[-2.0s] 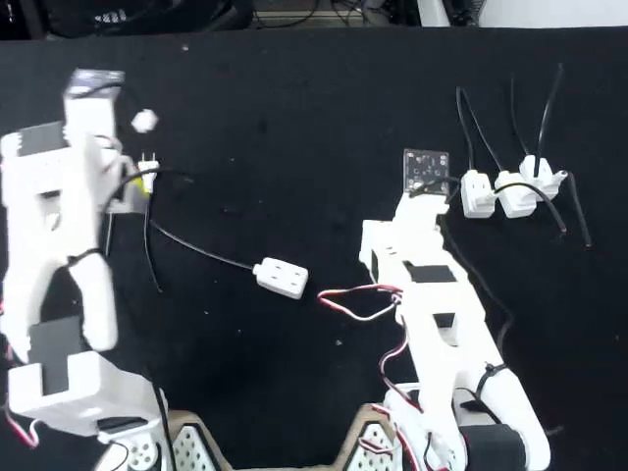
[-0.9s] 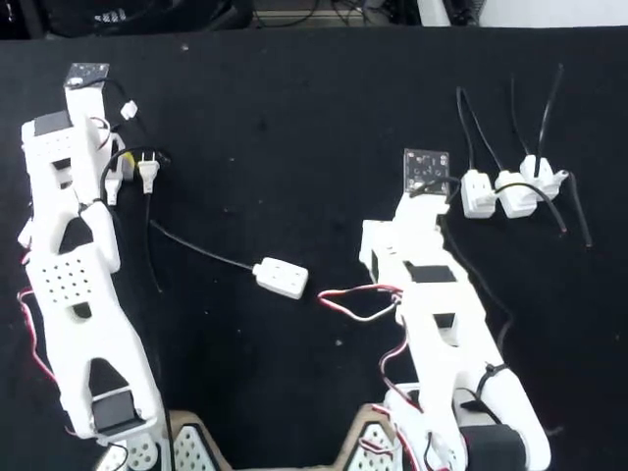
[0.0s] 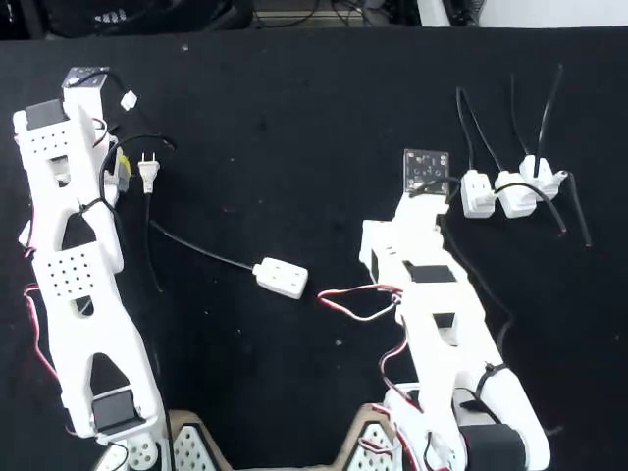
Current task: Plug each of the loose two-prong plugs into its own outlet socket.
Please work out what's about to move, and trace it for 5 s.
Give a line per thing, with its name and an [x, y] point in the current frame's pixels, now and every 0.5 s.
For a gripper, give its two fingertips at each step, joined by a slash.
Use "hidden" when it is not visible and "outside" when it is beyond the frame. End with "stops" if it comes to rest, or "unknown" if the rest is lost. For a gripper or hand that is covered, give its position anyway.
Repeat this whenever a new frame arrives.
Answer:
white two-prong plug with black cord: [112, 199] [107, 196] [103, 192] [159, 199] [241, 243] [291, 277] [306, 287] [315, 292] [314, 293] [315, 292] [329, 281]
left gripper: [117, 189]/[103, 192] [113, 185]/[99, 188] [109, 182]/[95, 184] [167, 190]/[152, 189] [252, 234]/[235, 230] [283, 263]/[265, 258] [251, 259]/[232, 256] [217, 256]/[199, 257] [187, 253]/[171, 260] [175, 249]/[160, 260] [175, 249]/[160, 260]
right gripper: [394, 267]/[416, 269] [394, 267]/[416, 269] [394, 267]/[416, 269] [394, 266]/[416, 269] [393, 262]/[416, 269] [385, 264]/[409, 273] [362, 274]/[388, 280] [335, 285]/[361, 288] [312, 290]/[335, 293] [311, 284]/[329, 288] [321, 271]/[339, 273]

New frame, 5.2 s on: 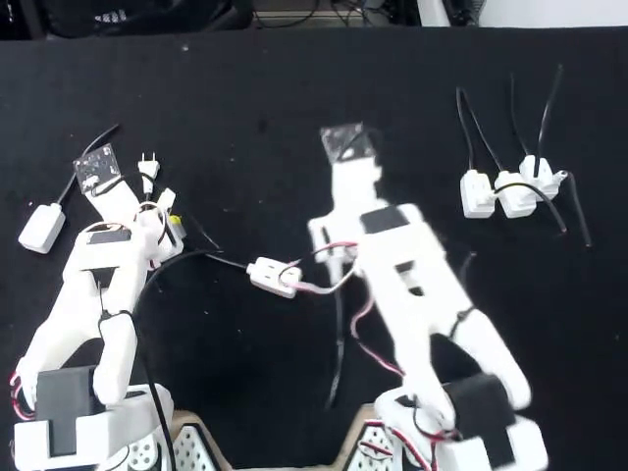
white two-prong plug with black cord: [336, 274] hidden hidden [352, 300] [363, 308] [360, 314] [375, 302] [374, 302] [375, 299] [372, 307] [365, 313]
right gripper: [327, 264]/[344, 264] [424, 199]/[432, 184] [364, 275]/[371, 260] [347, 307]/[356, 293] [358, 315]/[366, 301] [355, 320]/[363, 305] [370, 308]/[379, 294] [369, 308]/[377, 294] [369, 304]/[378, 290] [366, 312]/[374, 298] [367, 323]/[375, 308]

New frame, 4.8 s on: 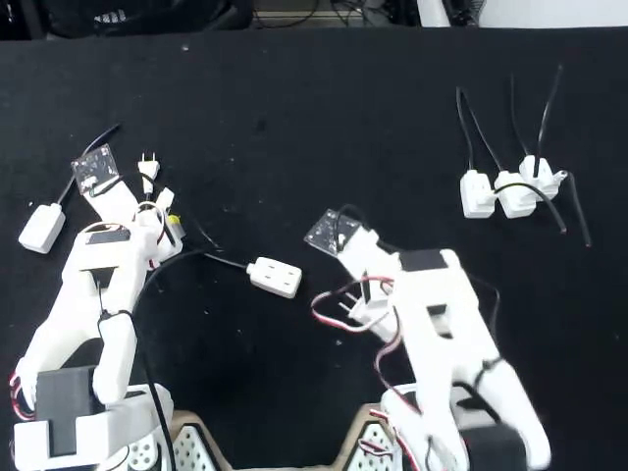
white two-prong plug with black cord: [365, 313] hidden hidden hidden hidden hidden hidden [369, 305] [360, 312] [371, 309] [370, 292]
right gripper: [359, 320]/[367, 305] [378, 327]/[387, 312] [369, 332]/[378, 318] [365, 333]/[375, 319] [361, 334]/[371, 320] [359, 331]/[369, 317] [362, 322]/[370, 308] [364, 314]/[372, 299] [354, 318]/[363, 304] [364, 315]/[375, 302] [363, 297]/[375, 285]

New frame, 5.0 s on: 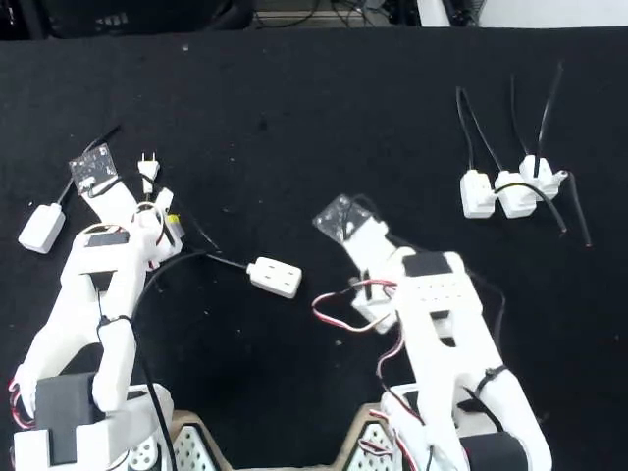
white two-prong plug with black cord: [370, 292] [311, 282] [263, 274] hidden hidden hidden [261, 278] [262, 276] [262, 275] [262, 274] [269, 266]
left gripper: [174, 247]/[158, 258] [196, 235]/[164, 244] [219, 231]/[173, 234] [241, 249]/[192, 242] [247, 254]/[200, 246] [247, 254]/[199, 246] [247, 254]/[199, 246] [247, 252]/[199, 245] [246, 251]/[198, 244] [246, 249]/[197, 242] [231, 237]/[181, 236]
right gripper: [363, 297]/[375, 285] [305, 288]/[316, 275] [259, 281]/[269, 268] [252, 278]/[262, 265] [249, 278]/[259, 265] [252, 281]/[263, 269] [255, 283]/[266, 271] [256, 281]/[267, 269] [256, 280]/[267, 268] [256, 280]/[267, 267] [263, 271]/[274, 259]

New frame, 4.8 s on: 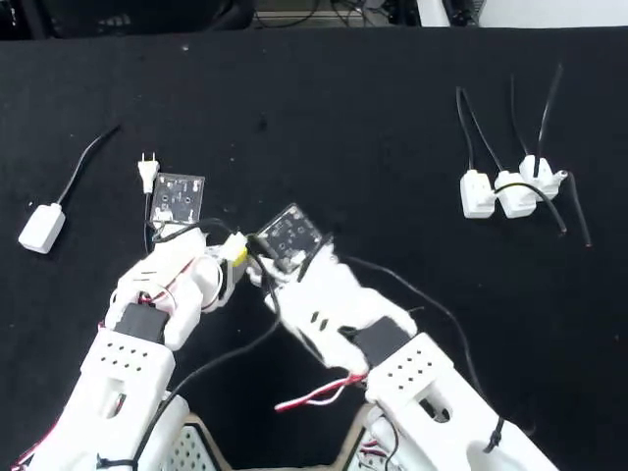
white two-prong plug with black cord: [262, 274] [279, 254] hidden hidden [316, 278] [321, 279] [330, 276] [337, 284] [345, 292] [322, 283] [292, 271]
white outlet socket with black cord: [266, 274] [266, 274] [266, 274] [271, 270] stops
left gripper: [246, 247]/[196, 241] [208, 223]/[157, 228] [201, 247]/[159, 256] [225, 278]/[192, 276] [249, 308]/[226, 296] [242, 296]/[213, 286] [220, 260]/[178, 252] stops
right gripper: [256, 280]/[267, 267] [273, 259]/[284, 247] [278, 297]/[289, 285] [293, 290]/[305, 278] [309, 283]/[322, 272] [315, 284]/[327, 273] [325, 282]/[334, 268] [331, 289]/[342, 276] [338, 297]/[350, 285] [316, 288]/[327, 276] [286, 276]/[297, 264]

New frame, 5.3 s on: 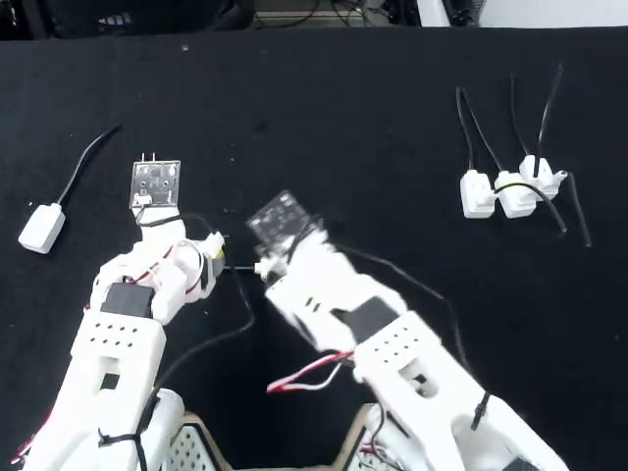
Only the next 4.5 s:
white two-prong plug with black cord: [274, 263] hidden hidden hidden [252, 283] stops
left gripper: [220, 256]/[174, 250] [227, 253]/[179, 245] [236, 248]/[185, 241] [244, 242]/[193, 238] [249, 237]/[196, 235] [249, 235]/[195, 233] [247, 234]/[194, 233] [247, 234]/[193, 233] [244, 234]/[189, 233] [243, 234]/[187, 234]
right gripper: [268, 269]/[279, 256] [244, 277]/[254, 264] [242, 282]/[252, 270] [245, 287]/[254, 274] stops

